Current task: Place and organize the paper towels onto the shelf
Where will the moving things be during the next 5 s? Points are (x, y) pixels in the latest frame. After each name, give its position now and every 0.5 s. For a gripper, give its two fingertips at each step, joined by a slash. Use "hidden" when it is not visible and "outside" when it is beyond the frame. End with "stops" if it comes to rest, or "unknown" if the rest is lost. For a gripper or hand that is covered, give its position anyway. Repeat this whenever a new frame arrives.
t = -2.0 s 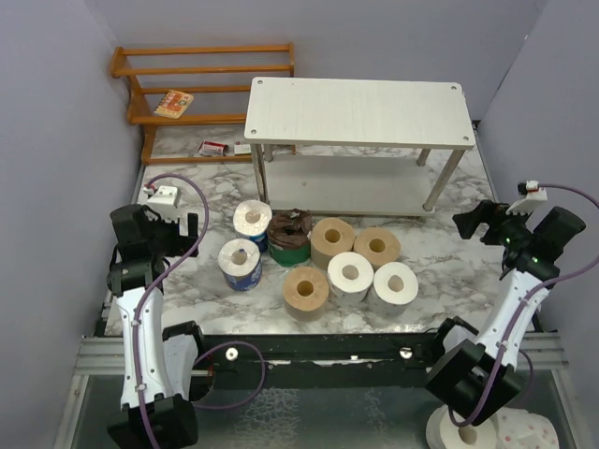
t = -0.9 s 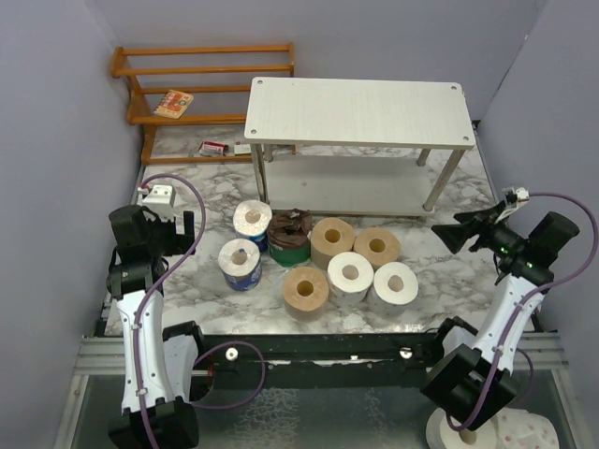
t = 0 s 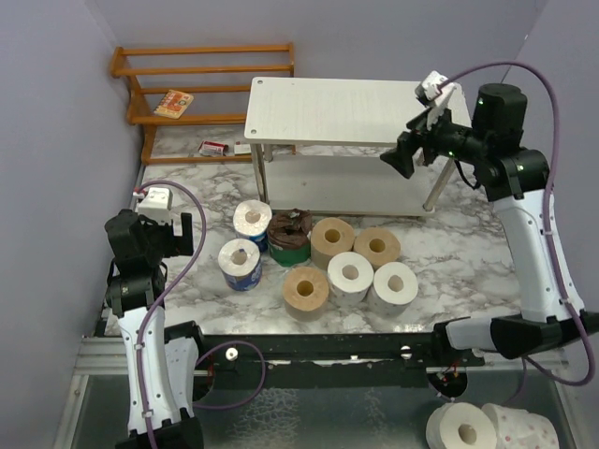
white dotted paper roll: (350, 279) (350, 279) (350, 279) (350, 279) (350, 279) (350, 279) (350, 279) (350, 279) (364, 253) (386, 214) (425, 150)
robot's left gripper: (150, 228)/(189, 230) (145, 229)/(184, 230) (143, 229)/(183, 230) (140, 231)/(180, 230) (131, 235)/(171, 231) stops
robot's right gripper: (381, 156)/(406, 125) (363, 237)/(369, 210) (369, 251)/(372, 226) (375, 264)/(378, 235) (352, 289)/(349, 260) (348, 296)/(345, 272) (349, 293)/(347, 271) (348, 289)/(347, 280) (349, 278)/(348, 274) (382, 230)/(383, 225) (420, 168)/(424, 162)

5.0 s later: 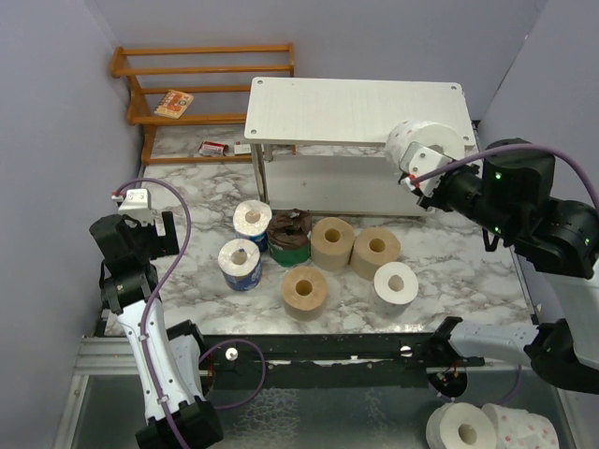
white dotted paper roll: (424, 152) (431, 110) (418, 95) hidden (414, 89) (409, 85) stops
robot's right gripper: (418, 169)/(421, 163) (419, 128)/(424, 122) (405, 113)/(410, 108) (407, 117)/(412, 112) (394, 116)/(403, 108) (387, 107)/(401, 94) (383, 89)/(404, 69) (412, 284)/(414, 264) (393, 308)/(391, 292) (390, 300)/(388, 282) (398, 303)/(397, 285)

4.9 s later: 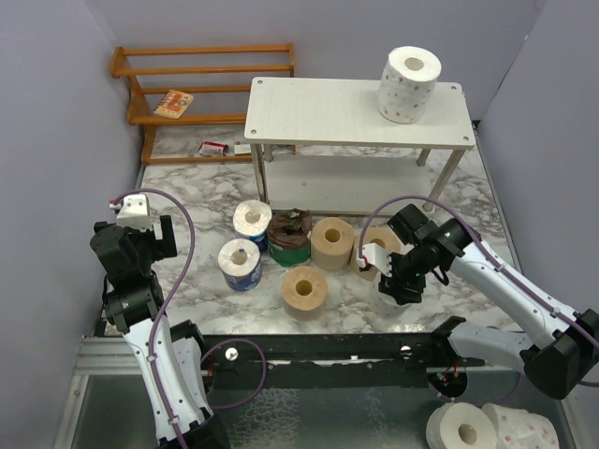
white dotted paper roll: (393, 288) (393, 288) (393, 288) (393, 288) (394, 278) (420, 224) (459, 152) (455, 131) (449, 113) (453, 104) (454, 101)
robot's right gripper: (398, 302)/(397, 284) (398, 304)/(396, 287) (397, 306)/(395, 288) (398, 309)/(396, 293) (394, 295)/(394, 288) (414, 252)/(416, 242) (454, 170)/(462, 161) (456, 155)/(464, 146) (434, 140)/(443, 132) (444, 106)/(455, 99) (440, 115)/(450, 110)

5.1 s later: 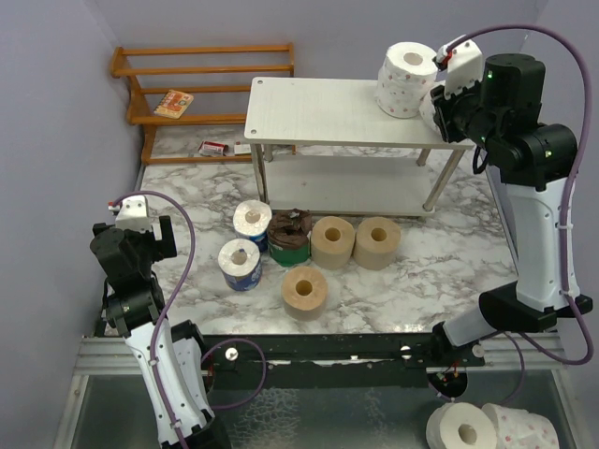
robot's left gripper: (123, 236)/(164, 231) (123, 236)/(164, 231) (123, 236)/(165, 231) (123, 236)/(165, 231) (120, 236)/(162, 231) (125, 214)/(167, 217) (179, 214)/(205, 237) (217, 231)/(242, 249) (218, 231)/(242, 247) (222, 237)/(238, 251) (227, 249)/(234, 256)
robot's right gripper: (438, 115)/(448, 110) (435, 111)/(447, 105) (439, 101)/(453, 94) (444, 93)/(459, 84) (409, 123)/(430, 98) (362, 252)/(362, 227) (396, 260)/(407, 242) (413, 242)/(430, 230) stops

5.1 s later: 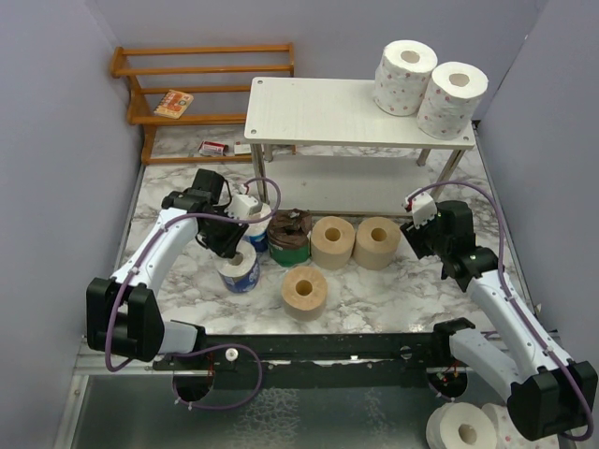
blue-wrapped paper roll: (238, 267) (239, 214) (239, 162) (248, 137) (259, 119) (262, 99) (275, 97) (288, 103) stops
robot's left gripper: (228, 250)/(234, 255) (226, 207)/(233, 214) (223, 135)/(232, 142) (224, 102)/(235, 110) (241, 90)/(251, 96) (243, 69)/(253, 75) (253, 65)/(259, 68) (239, 55)/(276, 74) (194, 72)/(240, 104) (217, 214)/(246, 235) (226, 205)/(252, 221)

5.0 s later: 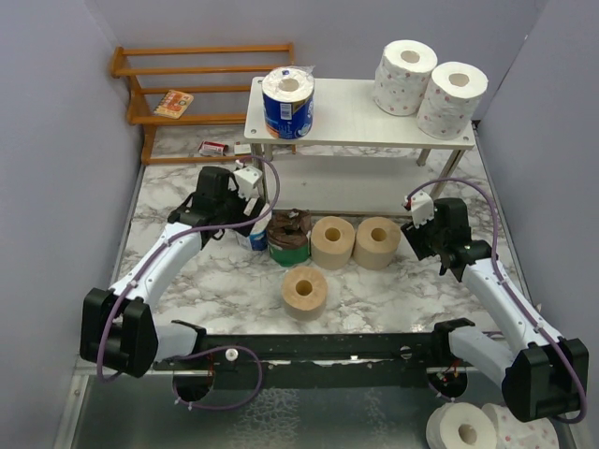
blue-wrapped paper roll: (288, 103) (288, 103) (288, 102) (288, 101) (289, 101) (293, 99) (294, 99) (296, 98) (301, 100) (328, 108) (339, 111)
blue-wrapped paper roll: (253, 225) (252, 226) (251, 227) (250, 226) (249, 208) (252, 141) (243, 114) (235, 72) (247, 74) (276, 83) (286, 89)
robot's left gripper: (226, 204)/(253, 221) (222, 190)/(250, 203) (225, 202)/(251, 215) (244, 214)/(248, 216) (241, 193)/(244, 195) (226, 128)/(230, 133) (219, 95)/(225, 97) (208, 66)/(214, 67) (228, 61)/(234, 63) (260, 71)/(265, 73) (250, 68)/(278, 80)

